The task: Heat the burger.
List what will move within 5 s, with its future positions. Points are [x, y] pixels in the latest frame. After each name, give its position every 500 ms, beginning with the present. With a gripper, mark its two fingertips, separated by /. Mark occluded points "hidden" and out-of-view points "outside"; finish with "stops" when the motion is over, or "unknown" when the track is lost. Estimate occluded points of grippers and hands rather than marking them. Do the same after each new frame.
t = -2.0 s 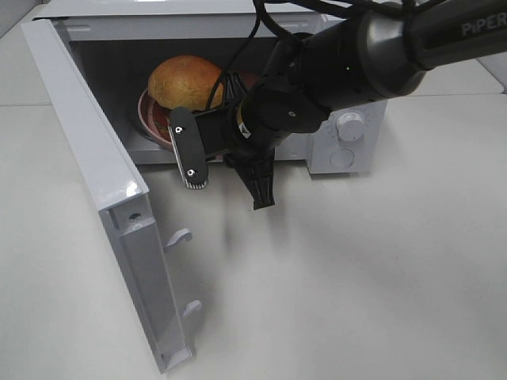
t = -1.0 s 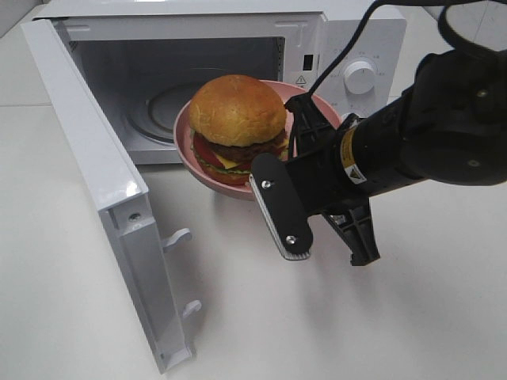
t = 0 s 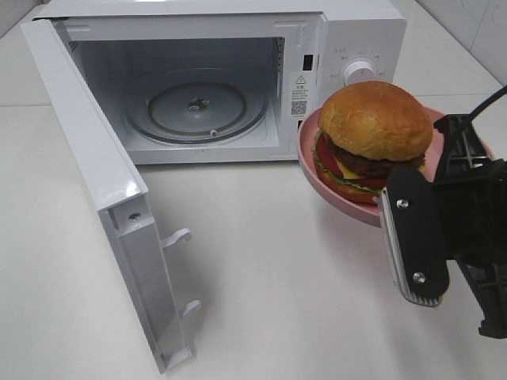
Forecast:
burger: [373, 143] [446, 186] [459, 196] [473, 202] [480, 204] [477, 205] stops
pink plate: [394, 168] [469, 208] [478, 219] [489, 227] [498, 230] [495, 230] stops
right gripper: [445, 201]/[449, 218] outside outside [491, 250]/[489, 266] [494, 250]/[490, 265] [484, 250]/[467, 264] [489, 237]/[466, 251] [505, 218]/[486, 234] outside outside outside

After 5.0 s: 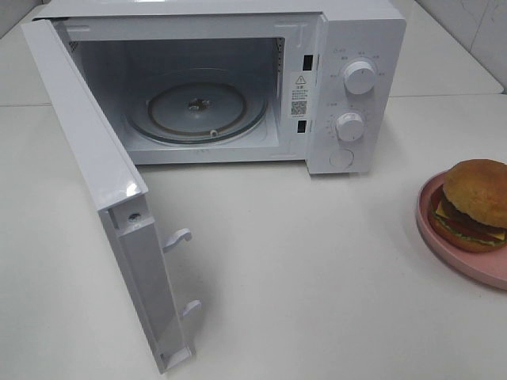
white microwave door: [105, 188] [105, 188] [105, 188] [105, 188] [105, 188] [105, 188] [139, 169] [167, 134] [187, 102] stops
left gripper: outside outside outside outside outside [38, 161]/[40, 172] [95, 158]/[94, 166] [152, 142]/[151, 150] [206, 127]/[204, 135] [259, 127]/[257, 135] [285, 131]/[282, 138]

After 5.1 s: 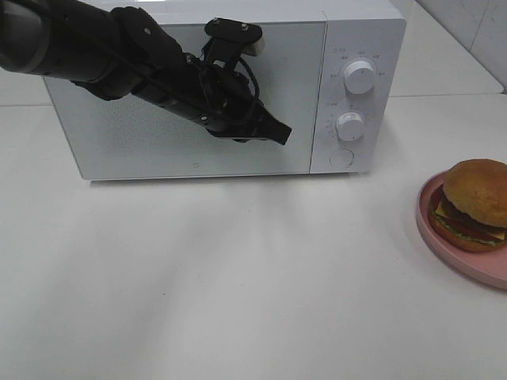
left gripper: [289, 132]/[286, 139] [231, 155]/[223, 162] [182, 164]/[151, 182] [125, 128]/[87, 161] outside outside outside outside outside outside outside

